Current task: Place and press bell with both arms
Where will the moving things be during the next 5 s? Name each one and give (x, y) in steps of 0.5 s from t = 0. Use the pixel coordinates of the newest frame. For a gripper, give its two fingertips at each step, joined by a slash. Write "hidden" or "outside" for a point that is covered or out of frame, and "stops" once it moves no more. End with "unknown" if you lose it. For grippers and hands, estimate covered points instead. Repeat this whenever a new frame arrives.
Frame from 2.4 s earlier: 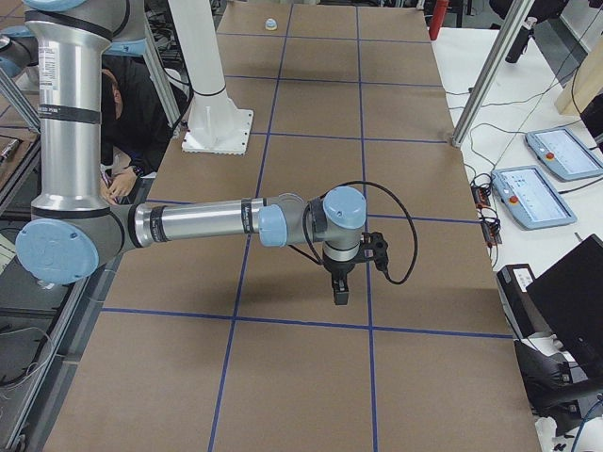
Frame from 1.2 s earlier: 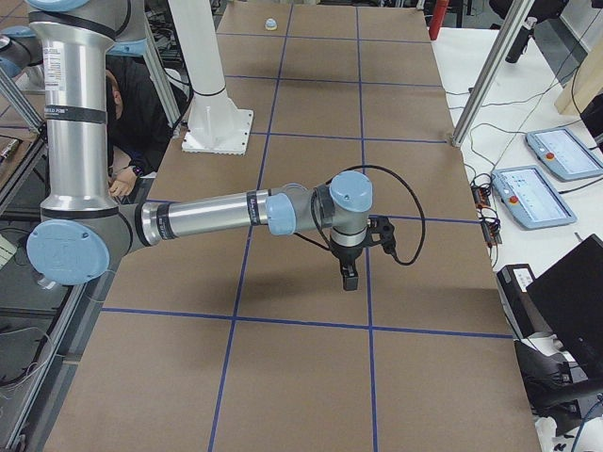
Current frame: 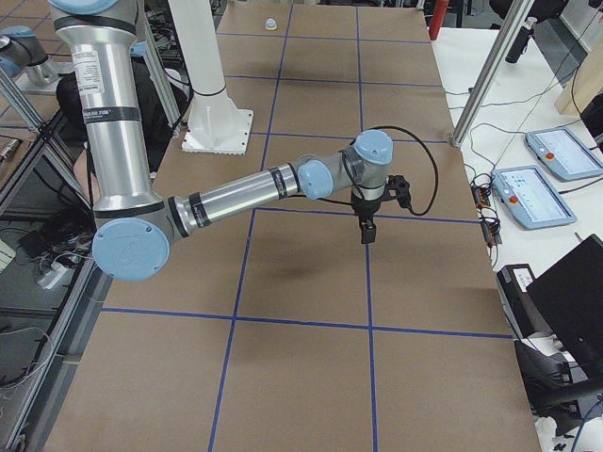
robot's left gripper: outside/(326, 7) (313, 11)/(307, 18) (293, 16)/(287, 23) (282, 16)/(277, 23) (276, 19)/(271, 25) (273, 21)/(267, 27) (271, 21)/(265, 28) stops

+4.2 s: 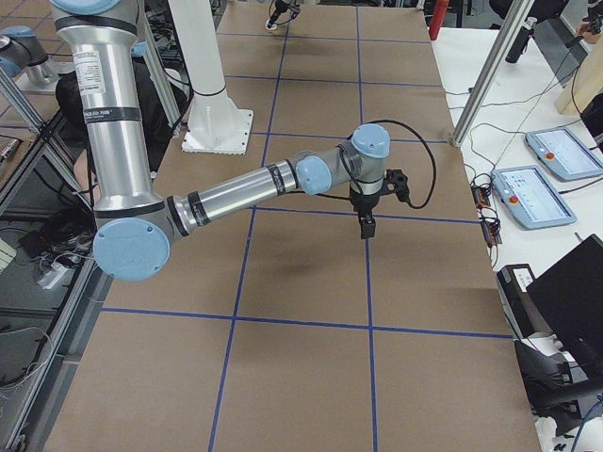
small blue and white bell: (270, 24) (270, 24) (270, 24) (273, 23) (280, 23) (301, 29) (319, 44) (337, 60) (343, 109) hidden hidden
robot's left gripper: (271, 22)/(266, 29) (271, 23)/(266, 30) (270, 25)/(266, 30) (270, 24)/(265, 29) (278, 25)/(273, 29) (301, 31)/(298, 35) (327, 39)/(325, 44) (336, 61)/(335, 69) (339, 106)/(341, 116) (337, 126)/(339, 136) (338, 123)/(340, 138)
robot's right gripper: (357, 212)/(365, 237) (357, 212)/(365, 237) (358, 211)/(365, 237) (358, 211)/(365, 236) (358, 211)/(365, 236) (358, 211)/(366, 236) (358, 210)/(366, 235) (362, 199)/(374, 223) (361, 196)/(373, 220) (361, 195)/(373, 218) (366, 183)/(379, 205)

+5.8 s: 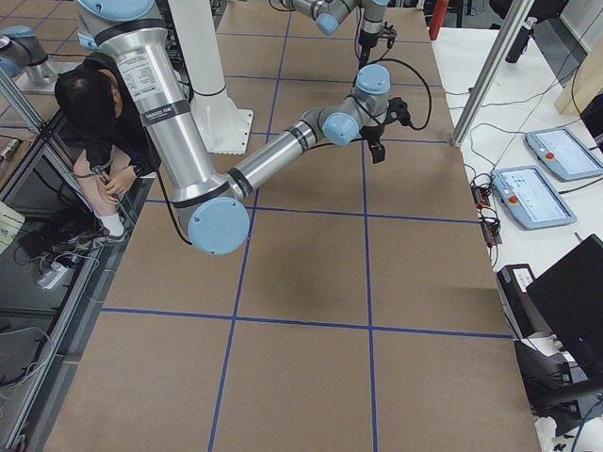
robot's left gripper: (360, 67)/(357, 79) (358, 24)/(351, 34) (348, 1)/(341, 12) outside outside stops
robot's right gripper: (366, 140)/(376, 162) (359, 119)/(366, 139) (350, 100)/(356, 117) (344, 94)/(349, 109) (342, 108)/(343, 114) (343, 119)/(343, 119) (346, 125)/(346, 125) (345, 128)/(345, 128) (342, 130)/(342, 130) (340, 131)/(340, 131) (344, 123)/(344, 123)

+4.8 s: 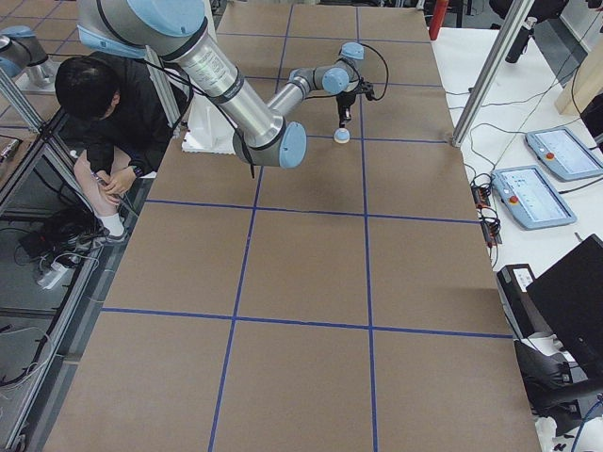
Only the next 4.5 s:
robot's left gripper: outside outside outside outside stops
robot's right gripper: (341, 127)/(341, 127) (357, 115)/(357, 115) (377, 112)/(381, 124) (389, 134)/(397, 154) (383, 189)/(395, 212) (360, 249)/(372, 278) (339, 271)/(348, 303) (337, 266)/(346, 298) stops

